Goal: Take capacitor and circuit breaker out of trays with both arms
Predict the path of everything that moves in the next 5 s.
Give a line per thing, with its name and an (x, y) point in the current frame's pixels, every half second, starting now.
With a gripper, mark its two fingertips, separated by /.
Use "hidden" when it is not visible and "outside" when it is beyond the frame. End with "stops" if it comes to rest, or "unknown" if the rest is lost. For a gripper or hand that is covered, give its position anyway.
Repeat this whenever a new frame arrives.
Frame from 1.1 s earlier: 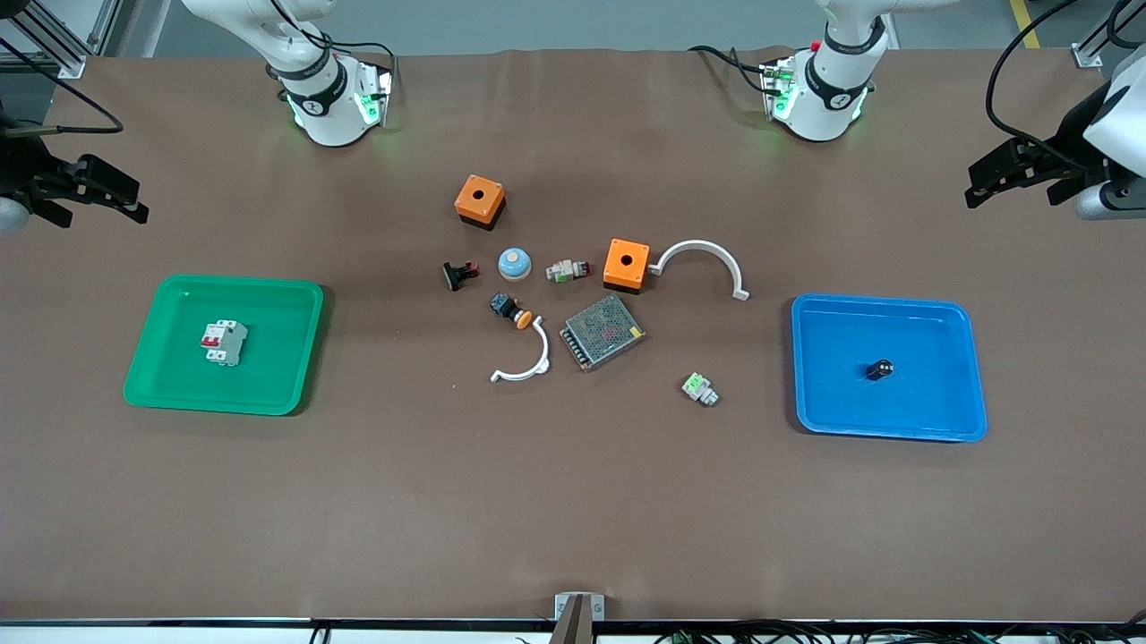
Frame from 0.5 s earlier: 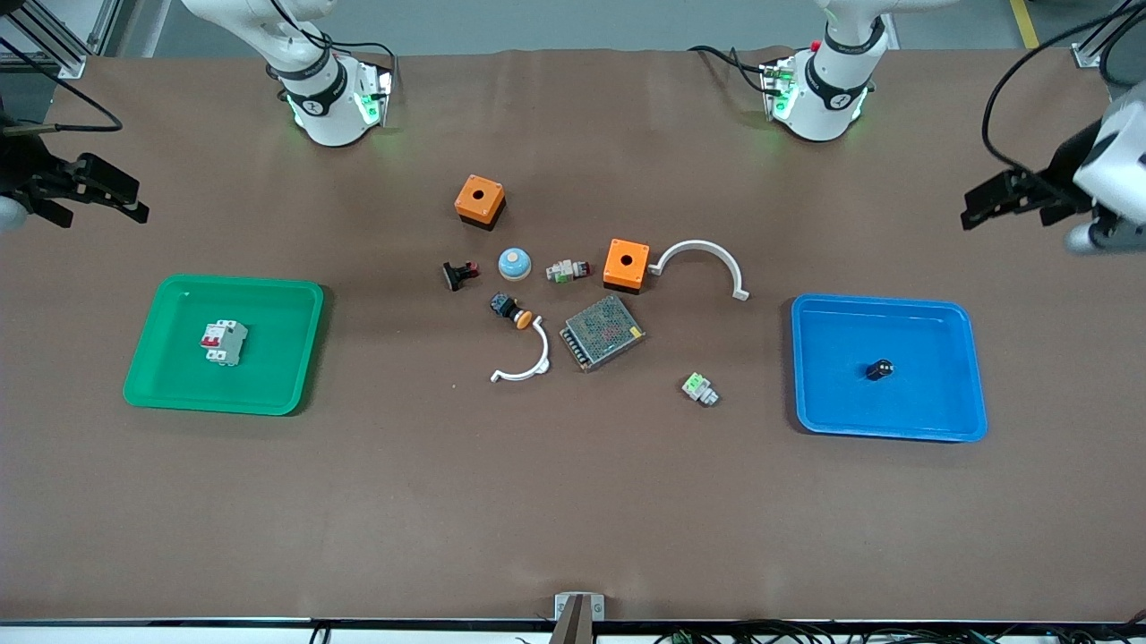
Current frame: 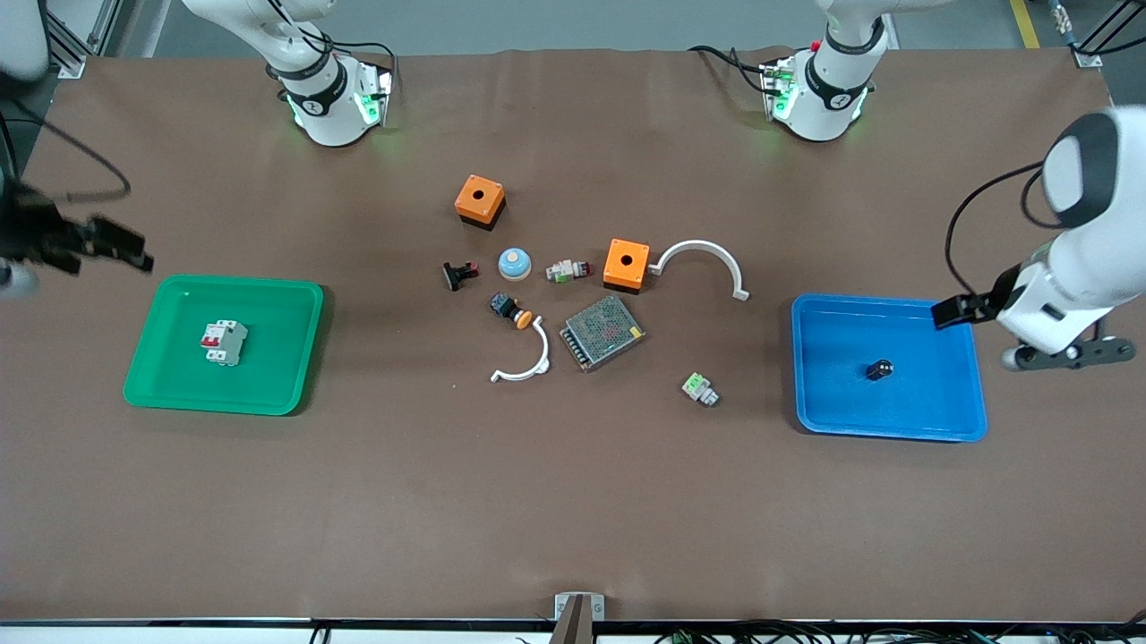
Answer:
white and red circuit breaker: (224, 342) (224, 342) (224, 342) (224, 342) (243, 344) (318, 349) (408, 351) (440, 353) (466, 354) stops
small black capacitor: (879, 368) (879, 368) (879, 368) (879, 368) (882, 370) (874, 361) (813, 331) (740, 318) (685, 308) stops
robot's left gripper: (939, 324)/(1001, 317) (890, 359)/(941, 354) (867, 366)/(907, 362) (866, 370)/(900, 367) (870, 372)/(887, 371) (873, 372)/(892, 371) (797, 321)/(816, 320) (712, 308)/(730, 305) (679, 310)/(695, 306) (677, 313)/(700, 308) (714, 341)/(764, 327)
robot's right gripper: (81, 268)/(147, 266) (126, 346)/(178, 352) (188, 341)/(233, 347) (200, 342)/(238, 345) (223, 340)/(241, 341) (312, 350)/(333, 350) (429, 344)/(449, 346) (455, 349)/(474, 352) (420, 362)/(463, 371) (303, 390)/(357, 393) (165, 354)/(226, 357)

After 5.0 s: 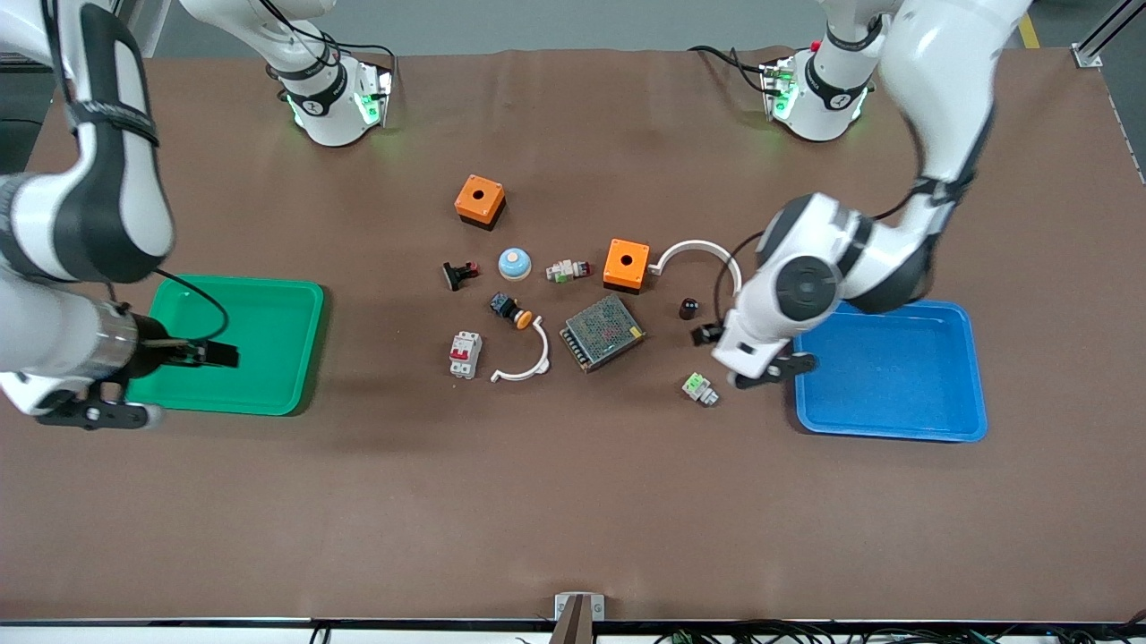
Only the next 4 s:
robot's left gripper: (707, 338)/(755, 325) (789, 363)/(848, 345) (865, 305)/(939, 299) (936, 248)/(1015, 247) (956, 233)/(1032, 232) (947, 220)/(1021, 223) (937, 213)/(1012, 217) (955, 213)/(1029, 214) (961, 203)/(1037, 203)
robot's right gripper: (172, 357)/(233, 360) (123, 344)/(188, 349) (114, 338)/(181, 341) (94, 316)/(161, 318) (85, 269)/(152, 270) (80, 224)/(149, 225) (88, 214)/(157, 213) (86, 213)/(155, 211) (79, 207)/(149, 205)

